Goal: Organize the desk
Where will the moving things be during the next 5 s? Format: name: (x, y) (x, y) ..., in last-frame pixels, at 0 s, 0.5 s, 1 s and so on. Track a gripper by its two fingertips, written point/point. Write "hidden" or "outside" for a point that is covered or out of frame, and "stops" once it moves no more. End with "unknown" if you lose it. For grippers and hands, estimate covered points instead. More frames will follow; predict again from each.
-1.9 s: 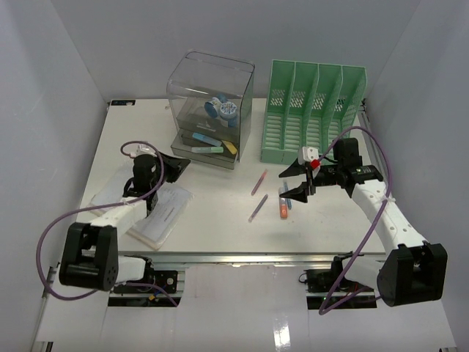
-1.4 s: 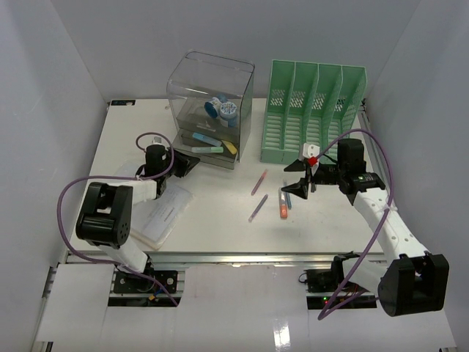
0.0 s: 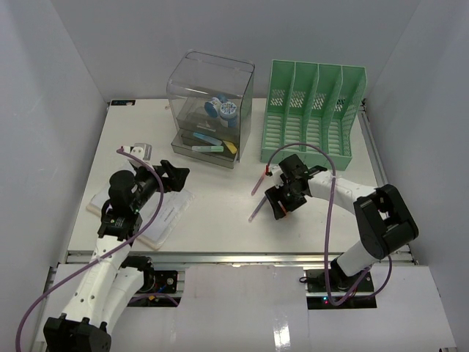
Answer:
orange highlighter: (283, 204) (282, 203) (270, 189) hidden hidden (211, 144) hidden hidden hidden hidden hidden
smoky plastic drawer with highlighters: (207, 145) (207, 145) (207, 145) (207, 145) (208, 145) (208, 144) (212, 135) (215, 127) stops
robot's left gripper: (167, 167)/(188, 169) (164, 167)/(185, 170) (165, 168)/(186, 170) (180, 198)/(194, 189) (189, 199)/(197, 188) (201, 173)/(202, 171) (206, 143)/(207, 141) (207, 146)/(210, 139) (209, 148)/(213, 140) (212, 144)/(212, 142) (208, 155)/(208, 155)
robot's right gripper: (276, 218)/(289, 210) (280, 214)/(286, 210) (280, 205)/(284, 202) (240, 166)/(241, 161) (224, 152)/(226, 141) (245, 172)/(245, 160) (283, 184)/(284, 177) (283, 182)/(285, 174) stops

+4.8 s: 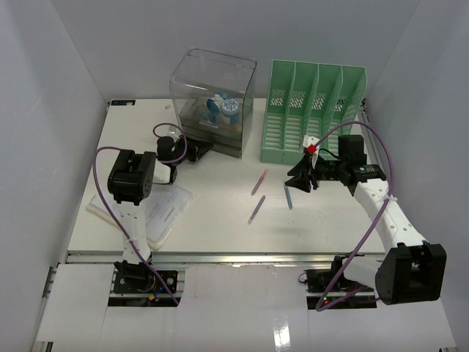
purple pen: (256, 209) (256, 209) (256, 209) (256, 209) (256, 209) (250, 204) (239, 192) (217, 161) (221, 154) (226, 153) (222, 156)
smoky plastic drawer: (214, 140) (211, 149) (209, 154) stops
robot's left gripper: (211, 145)/(211, 144) (204, 167)/(207, 160) (188, 172)/(199, 165) (235, 185)/(250, 191) (250, 201)/(261, 208) (258, 205)/(260, 206) (241, 193)/(242, 194) (210, 161)/(211, 160) (211, 150)/(212, 139) (192, 147)/(200, 133) (165, 157)/(185, 160)
robot's right gripper: (285, 182)/(287, 173) (285, 187)/(288, 176) (287, 188)/(293, 175) (291, 189)/(297, 175) (294, 186)/(301, 173) (294, 186)/(302, 173) (294, 186)/(302, 173) (295, 185)/(303, 173) (294, 188)/(302, 177) (283, 195)/(292, 185) (283, 200)/(291, 192)

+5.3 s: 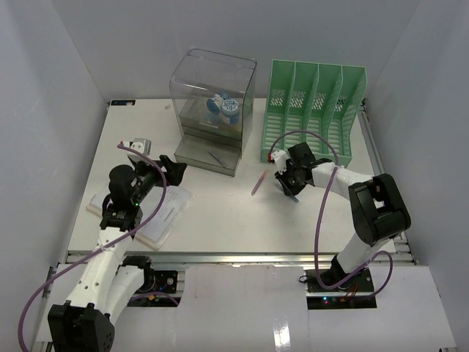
blue pen: (287, 193) (272, 188) (216, 144) hidden (216, 160) hidden (216, 160) stops
robot's left gripper: (164, 161)/(185, 164) (168, 163)/(188, 166) (163, 166)/(184, 167) (180, 168)/(197, 173) (245, 182)/(255, 190) (265, 175)/(278, 182) (258, 175)/(268, 181) (246, 170)/(258, 178) (238, 165)/(250, 175) (237, 169)/(249, 178) (236, 170)/(249, 178)
robot's right gripper: (286, 193)/(287, 192) (268, 187)/(269, 186) (215, 145)/(215, 143) (221, 163)/(224, 151) (285, 180)/(287, 171) (297, 183)/(302, 173) stops

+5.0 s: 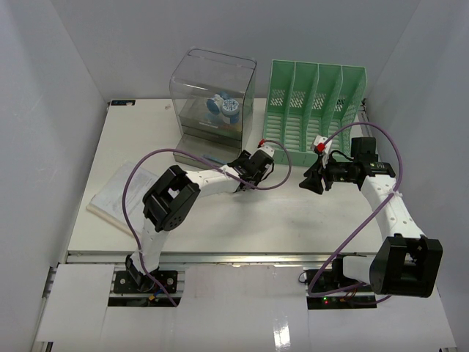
pink pen: hidden hidden hidden hidden hidden hidden (230, 174) (200, 149) (191, 146) (207, 150) (225, 153)
robot's left gripper: (236, 170)/(249, 178) (239, 174)/(253, 180) (234, 186)/(249, 191) (226, 187)/(241, 191) (233, 181)/(240, 184) (239, 183)/(241, 184) (240, 191)/(241, 191) (203, 161)/(204, 160) (195, 154)/(195, 153) (204, 158)/(205, 148) (197, 152)/(198, 151)

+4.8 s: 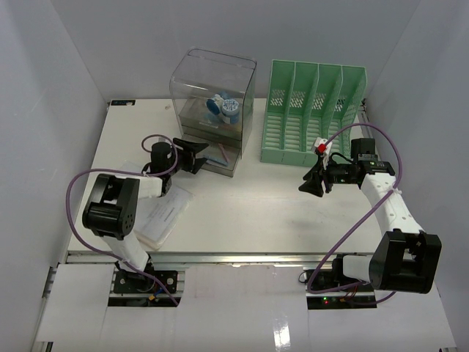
smoky plastic drawer: (208, 154) (208, 154) (209, 151) (212, 144) (214, 139) stops
robot's left gripper: (206, 158)/(207, 144) (189, 168)/(189, 168) (199, 168)/(199, 168) (207, 155)/(207, 154) (210, 149)/(210, 144) (209, 152)/(211, 143) (203, 170)/(205, 159) (161, 154)/(177, 146) (125, 166)/(148, 158) stops
robot's right gripper: (299, 188)/(303, 178) (299, 188)/(303, 178) (299, 188)/(303, 179) (299, 189)/(303, 179) (299, 189)/(304, 179) (300, 189)/(304, 179) (290, 195)/(294, 184) (232, 198)/(233, 183) (177, 197)/(185, 184) (172, 200)/(182, 185) (179, 195)/(181, 193)

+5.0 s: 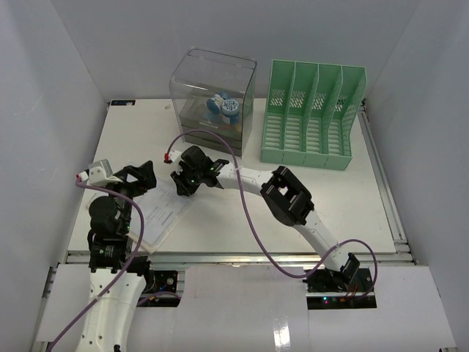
clear document pouch with papers: (141, 206) (165, 209) (206, 205) (209, 205) (210, 205) (211, 203) (212, 200) (213, 198) (214, 198) (216, 198) (231, 185)
robot's left gripper: (126, 168)/(149, 160) (150, 171)/(170, 166) (173, 203)/(185, 191) (179, 225)/(188, 206) (174, 223)/(182, 206) (179, 215)/(179, 215) (181, 201)/(181, 201) (185, 195)/(185, 195) (187, 195)/(187, 195) (188, 197)/(188, 197) (178, 180)/(187, 170)
robot's right gripper: (179, 195)/(181, 193) (198, 195)/(199, 195) (238, 185)/(238, 185) (242, 193)/(251, 179) (249, 190)/(254, 170) (251, 192)/(256, 170) (246, 202)/(250, 180) (199, 211)/(208, 187) (196, 214)/(206, 192) (206, 205)/(207, 202) (219, 191)/(219, 191)

